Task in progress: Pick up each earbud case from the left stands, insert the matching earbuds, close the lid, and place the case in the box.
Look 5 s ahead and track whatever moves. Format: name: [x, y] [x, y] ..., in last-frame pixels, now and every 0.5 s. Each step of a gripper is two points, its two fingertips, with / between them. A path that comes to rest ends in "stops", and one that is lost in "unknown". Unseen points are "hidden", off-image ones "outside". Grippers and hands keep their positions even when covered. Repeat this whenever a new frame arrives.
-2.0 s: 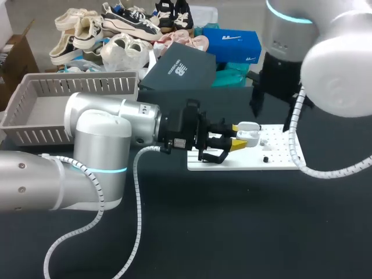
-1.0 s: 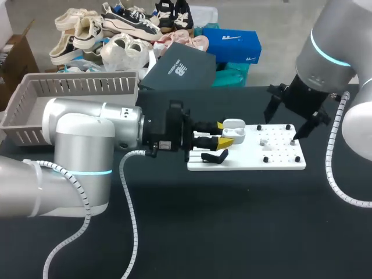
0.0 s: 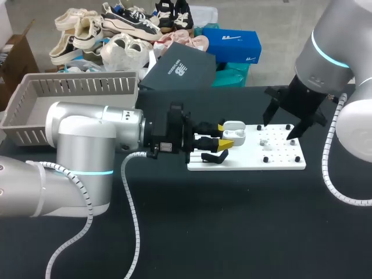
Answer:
robot's right gripper: [269, 126]/[289, 138] [265, 129]/[283, 139] [262, 133]/[277, 140] [262, 136]/[277, 143] [263, 139]/[275, 145] [261, 139]/[273, 145] [260, 139]/[271, 145] [262, 139]/[270, 144] [261, 140]/[270, 145] [263, 141]/[268, 143] [262, 139]/[266, 141]

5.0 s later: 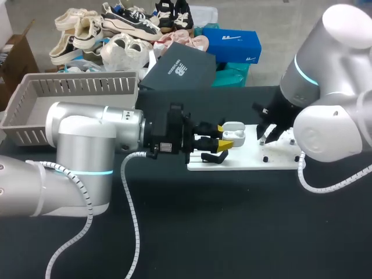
white earbud: [263, 139] [270, 128] [271, 116] [254, 117] [240, 118] [237, 121] [236, 120] [236, 123] [235, 126] [233, 127] [231, 130]
robot's right gripper: [262, 139]/[266, 141] [269, 128]/[274, 131] [268, 115]/[274, 118] [252, 111]/[258, 113] [236, 119]/[242, 119] [235, 122]/[241, 122] [235, 120]/[241, 120] [233, 125]/[238, 124] [232, 127]/[237, 126] [227, 128]/[233, 126] [228, 130]/[233, 129]

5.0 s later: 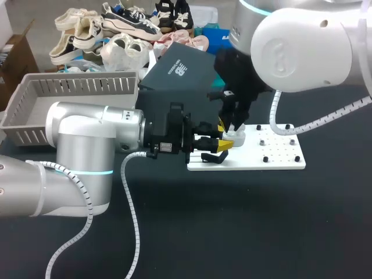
robot's right gripper: [228, 130]/[233, 129] [228, 130]/[233, 129] [228, 132]/[233, 131] [223, 133]/[237, 131] [218, 132]/[245, 127] [238, 134]/[264, 131] [241, 137]/[266, 135] [238, 136]/[262, 134] [235, 121]/[271, 123] [240, 118]/[275, 124] [238, 125]/[274, 130]

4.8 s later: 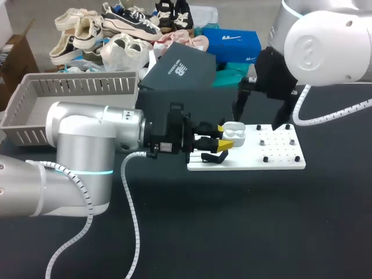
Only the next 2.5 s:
white earbud case: [234, 135] [234, 137] [205, 132] [176, 126] [147, 120] [118, 108]
robot's left gripper: [231, 135]/[232, 143] [231, 135]/[232, 143] [219, 124]/[220, 132] [184, 124]/[187, 131] [140, 122]/[145, 127] [113, 109]/[119, 113]
robot's right gripper: [238, 123]/[273, 128] [241, 125]/[276, 131] [260, 117]/[296, 121] stops

